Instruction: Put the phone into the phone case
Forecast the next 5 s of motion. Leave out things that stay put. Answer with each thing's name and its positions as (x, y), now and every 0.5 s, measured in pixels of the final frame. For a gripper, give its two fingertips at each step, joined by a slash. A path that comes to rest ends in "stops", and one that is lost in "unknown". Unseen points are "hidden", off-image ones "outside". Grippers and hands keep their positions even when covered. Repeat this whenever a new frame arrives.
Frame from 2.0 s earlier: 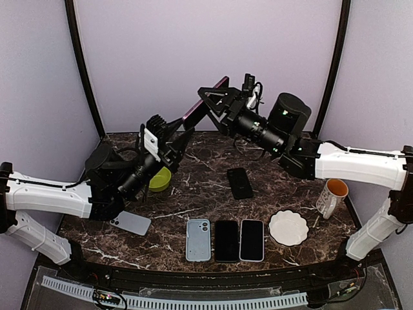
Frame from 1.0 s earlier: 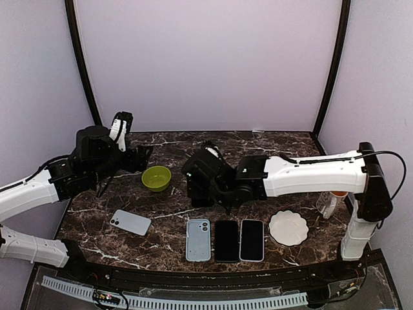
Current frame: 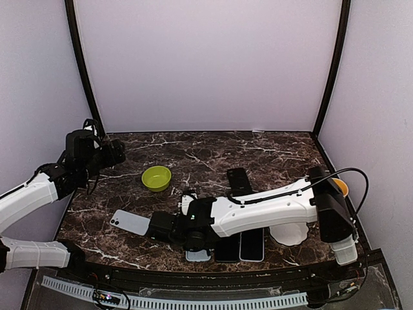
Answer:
robot's right gripper: (181, 226)/(205, 223) (184, 232)/(208, 229) (185, 236)/(209, 233) (191, 236)/(213, 236) (194, 234)/(217, 236) (191, 235)/(214, 235) (190, 235)/(213, 235) (188, 235)/(213, 234) (193, 230)/(216, 228) (198, 241)/(209, 240) (189, 247)/(200, 245)

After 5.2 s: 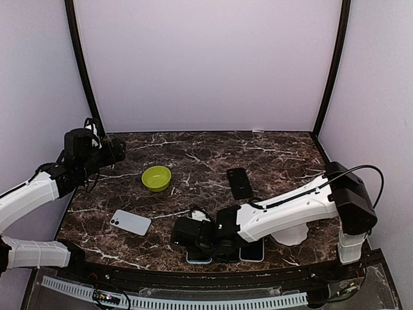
purple phone: (199, 241) (197, 241) (188, 243) (183, 245) (183, 245) (183, 245) (182, 244) (182, 244) (182, 244) (182, 244) (187, 245)
light blue phone case: (199, 242) (197, 243) (188, 244) (183, 245) (183, 245) (183, 245) (182, 245) (182, 245) (182, 245) (182, 245) (187, 246)
robot's left gripper: (104, 150)/(124, 143) (104, 151)/(125, 144) (104, 151)/(125, 144) (134, 167)/(147, 167) (148, 229)/(157, 231) (160, 238)/(163, 239) (170, 236)/(171, 236) (169, 237)/(170, 237) (165, 240)/(166, 241) (166, 247)/(167, 247) (175, 253)/(176, 253)
robot's right gripper: (191, 245)/(205, 242) (198, 234)/(212, 231) (191, 238)/(200, 236) (190, 244)/(199, 241) (190, 236)/(199, 234) (190, 237)/(195, 236) (190, 239)/(194, 238) (187, 242)/(198, 238) (183, 254)/(195, 251) (191, 261)/(197, 260) (197, 247)/(215, 242)

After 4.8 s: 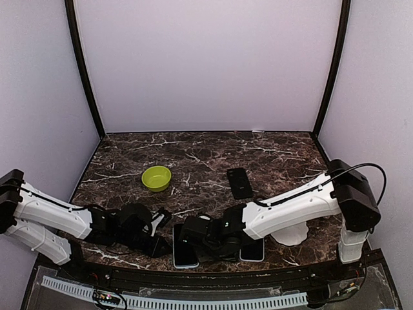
purple phone: (185, 245) (190, 245) (190, 245) hidden hidden (194, 253) (194, 252) (195, 247) (194, 236) (191, 223) (190, 215)
light blue phone case: (185, 245) (190, 246) (190, 246) hidden hidden (194, 254) (194, 253) (195, 248) (194, 237) (191, 224) (190, 215)
robot's left gripper: (170, 251)/(171, 251) (173, 244)/(174, 244) (168, 212)/(173, 213) (181, 219)/(184, 221) (184, 222)/(187, 223) (181, 231)/(183, 232) (171, 223)/(177, 227) (159, 215)/(169, 219) (162, 203)/(172, 206) (176, 204)/(180, 206) (185, 205)/(187, 206)
robot's right gripper: (200, 253)/(211, 250) (183, 247)/(211, 240) (176, 257)/(205, 248) (181, 259)/(205, 251) (182, 257)/(205, 250) (181, 257)/(208, 249) (183, 253)/(205, 247) (184, 251)/(206, 244) (178, 229)/(202, 221) (176, 218)/(199, 208) (184, 217)/(205, 205)

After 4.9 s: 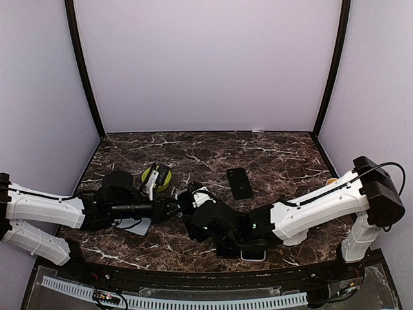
purple phone: (189, 214) (193, 217) (190, 220) (190, 218) (189, 219) (192, 225) (193, 234) (194, 237) (194, 236) (196, 233) (198, 233)
light blue phone case: (189, 214) (193, 217) (190, 220) (190, 218) (189, 218) (192, 224) (193, 233) (194, 236) (194, 235) (196, 231) (198, 232)
robot's left gripper: (184, 205)/(186, 206) (184, 209)/(186, 211) (183, 211)/(184, 214) (182, 209)/(185, 214) (185, 209)/(189, 217) (189, 215)/(191, 218) (192, 228)/(192, 232) (192, 233)/(192, 237) (194, 228)/(193, 237) (192, 219)/(193, 228) (192, 223)/(192, 226)
robot's right gripper: (183, 216)/(204, 205) (191, 206)/(214, 187) (185, 190)/(210, 174) (185, 193)/(210, 177) (184, 194)/(208, 179) (195, 201)/(213, 182) (213, 231)/(216, 209) (206, 242)/(206, 223) (201, 238)/(201, 233) (203, 235)/(204, 230) (204, 234)/(206, 214)

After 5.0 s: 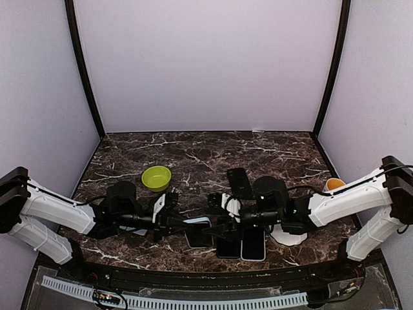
purple phone: (198, 233) (198, 234) (197, 225) (194, 213) (189, 201) (187, 198) (188, 199) (198, 205) (200, 230) (198, 238) (198, 238)
light blue phone case: (198, 232) (198, 234) (197, 224) (194, 212) (189, 200) (187, 198) (188, 199) (198, 205) (201, 230) (198, 238) (198, 238)
robot's left gripper: (192, 224)/(192, 226) (192, 225)/(192, 228) (192, 217)/(192, 233) (190, 218)/(190, 220) (186, 201)/(186, 203) (184, 201)/(184, 203) (185, 202)/(185, 204) (174, 185)/(186, 199) (153, 176)/(173, 188) (149, 178)/(168, 190) (148, 177)/(167, 189)
robot's right gripper: (203, 232)/(205, 213) (202, 225)/(203, 223) (205, 214)/(206, 211) (205, 214)/(206, 196) (203, 221)/(203, 211) (203, 223)/(203, 207) (196, 196)/(196, 193) (206, 201)/(207, 200) (203, 225)/(204, 226) (203, 236)/(209, 238) (202, 233)/(212, 234)

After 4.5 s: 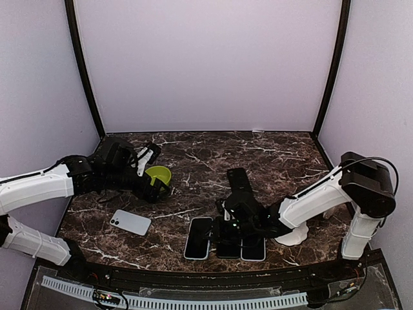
bare black phone: (239, 183) hidden hidden (239, 183) (239, 183) (229, 176) (218, 169) (203, 201) (202, 203) (195, 206) (192, 203)
robot's left gripper: (150, 178)/(169, 191) (148, 177)/(167, 189) (141, 179)/(162, 187) (117, 199)/(140, 196) (119, 199)/(141, 195) (120, 191)/(141, 189) (146, 158)/(158, 163) (176, 156)/(176, 183) (176, 169)/(171, 197) (176, 180)/(176, 183) (176, 182)/(176, 184)
robot's right gripper: (202, 236)/(208, 237) (202, 233)/(212, 234) (198, 214)/(222, 212) (233, 183)/(257, 179) (226, 183)/(248, 178) (229, 185)/(246, 181) (205, 169)/(219, 161) (196, 207)/(197, 193) (194, 207)/(192, 193) (187, 207)/(188, 191) (194, 182)/(204, 168)

